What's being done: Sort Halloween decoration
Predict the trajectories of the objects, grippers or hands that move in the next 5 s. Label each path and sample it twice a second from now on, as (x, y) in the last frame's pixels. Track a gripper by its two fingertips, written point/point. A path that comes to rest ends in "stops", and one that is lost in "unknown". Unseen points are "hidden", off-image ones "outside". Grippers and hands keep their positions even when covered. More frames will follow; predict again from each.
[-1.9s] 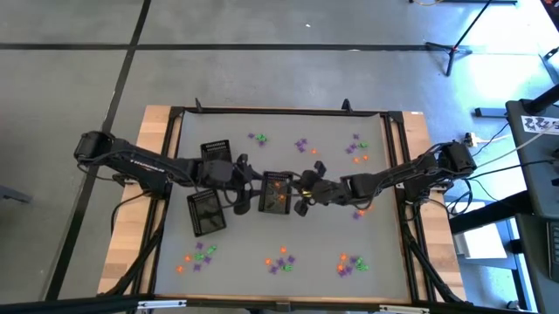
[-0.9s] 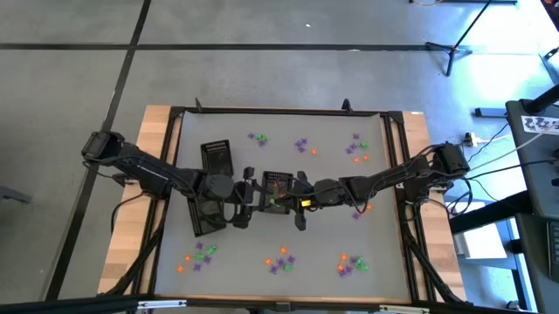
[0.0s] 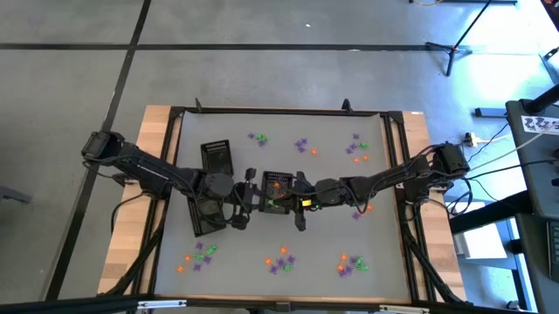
green skeleton decoration: (273, 203) (273, 204) (257, 181) (242, 159) hidden hidden hidden hidden hidden hidden hidden
robot's left gripper: (272, 201)/(271, 206) (271, 203)/(271, 204) (268, 199)/(268, 199) (242, 157)/(242, 157) (224, 152)/(226, 154) (226, 151)/(231, 156) (250, 162)/(253, 166) (250, 164)/(251, 166) (242, 163)/(243, 165) (243, 164)/(243, 166) (243, 168)/(244, 170)
robot's right gripper: (274, 202)/(274, 202) (274, 202)/(274, 202) (275, 204)/(276, 199) (278, 203)/(279, 197) (279, 203)/(280, 196) (279, 198)/(281, 191) (302, 177)/(306, 172) (326, 168)/(331, 164) (338, 194)/(341, 189) (367, 202)/(370, 196) (367, 201)/(369, 195)

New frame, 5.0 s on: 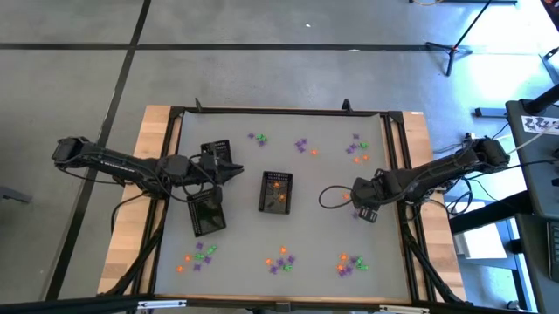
green skeleton decoration: hidden hidden hidden hidden hidden hidden hidden hidden hidden (301, 159) (272, 156)
robot's left gripper: (243, 168)/(244, 170) (244, 169)/(244, 171) (244, 169)/(244, 171) (244, 169)/(244, 171) (244, 169)/(244, 171) (244, 169)/(244, 171) (243, 169)/(244, 170) (243, 169)/(244, 170) (243, 169)/(244, 170) (245, 162)/(247, 166) (249, 155)/(252, 159)
robot's right gripper: (367, 201)/(369, 195) (363, 201)/(366, 195) (359, 198)/(361, 193) (360, 195)/(360, 195) (352, 187)/(352, 187) (356, 192)/(358, 190) (356, 196)/(361, 191) (354, 189)/(354, 189) (327, 175)/(327, 175) (301, 159)/(301, 159) (271, 155)/(271, 155)

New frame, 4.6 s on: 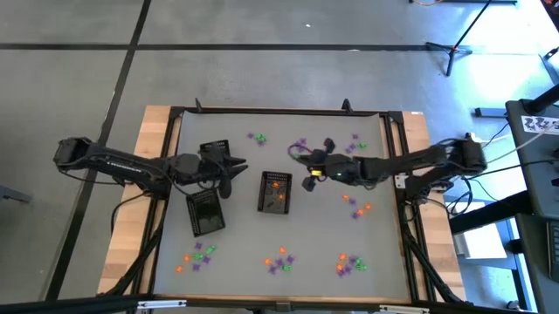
green skeleton decoration: (295, 156) (266, 156) (257, 157) (256, 157) (256, 156) (254, 155) (237, 150) hidden hidden hidden hidden
robot's left gripper: (247, 161)/(248, 166) (250, 153)/(252, 158) (250, 153)/(253, 157) (249, 151)/(252, 155) (250, 153)/(252, 155) (250, 153)/(250, 154) (235, 151)/(235, 151) (219, 153)/(219, 153) (216, 153)/(221, 156) (236, 155)/(238, 161) (234, 160)/(235, 166)
robot's right gripper: (297, 159)/(297, 158) (266, 155)/(266, 155) (258, 156)/(258, 156) (256, 157)/(256, 157) (255, 157)/(255, 157) (261, 163)/(264, 155) (279, 171)/(283, 161) (305, 173)/(309, 166) (322, 168)/(328, 161) (330, 160)/(337, 154) (339, 165)/(345, 158)

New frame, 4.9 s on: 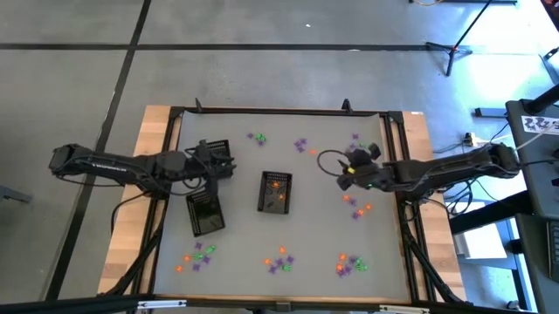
orange pumpkin decoration: (346, 197) (346, 197) (346, 197) (346, 197) (341, 195) (319, 184) (297, 181) (282, 181) (270, 190) stops
robot's right gripper: (338, 161)/(345, 154) (338, 188)/(342, 181) (345, 196)/(349, 190) (346, 197)/(349, 192) (340, 192)/(340, 192) (320, 180)/(320, 180) (299, 180)/(299, 180) (282, 178)/(282, 178) (283, 183)/(286, 171) (305, 157)/(311, 149) (313, 151)/(318, 146)

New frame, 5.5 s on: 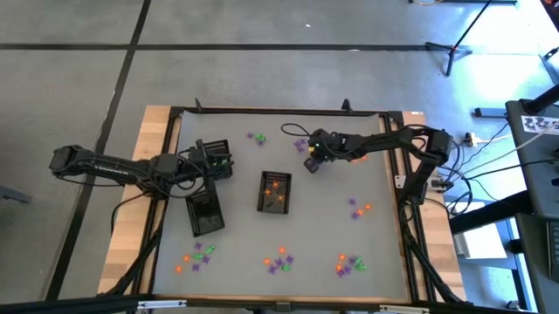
orange pumpkin decoration: hidden (295, 166) (286, 177) (278, 183) (274, 181) stops
purple spider decoration: (300, 149) hidden (300, 149) (300, 149) (300, 149) (300, 149) hidden hidden hidden (266, 167) (264, 168)
robot's left gripper: (232, 156)/(234, 162) (232, 156)/(234, 162) (231, 154)/(233, 160) (231, 154)/(233, 160) (231, 154)/(233, 160) (230, 152)/(233, 158) (230, 152)/(233, 158) (230, 153)/(233, 159) (234, 160)/(235, 167) (242, 171)/(243, 178) (256, 171)/(257, 179)
robot's right gripper: (313, 154)/(315, 153) (306, 157)/(307, 156) (282, 186)/(283, 185) (282, 189)/(283, 179) (296, 152)/(303, 146) (298, 149)/(303, 144) (299, 155)/(303, 151) (301, 155)/(301, 155) (282, 165)/(283, 165) (267, 167)/(267, 167) (266, 168)/(266, 168)

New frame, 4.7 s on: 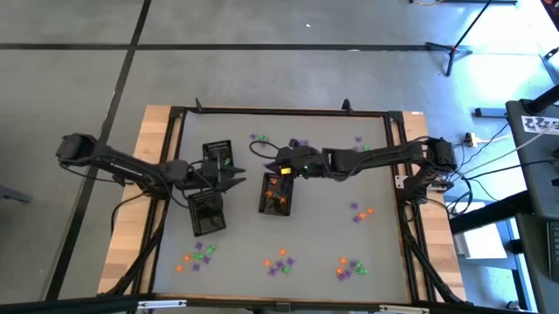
robot's left gripper: (246, 172)/(246, 179) (261, 169)/(263, 179) (264, 165)/(267, 175) (265, 169)/(266, 172) (262, 168)/(262, 168) (230, 200)/(230, 200) (220, 211)/(220, 211) (202, 222)/(202, 222) (210, 216)/(210, 216) stops
robot's right gripper: (266, 167)/(266, 167) (266, 169)/(266, 169) (266, 171)/(266, 171) (266, 172)/(266, 172) (271, 176)/(272, 172) (279, 181)/(282, 172) (272, 180)/(274, 170) stops

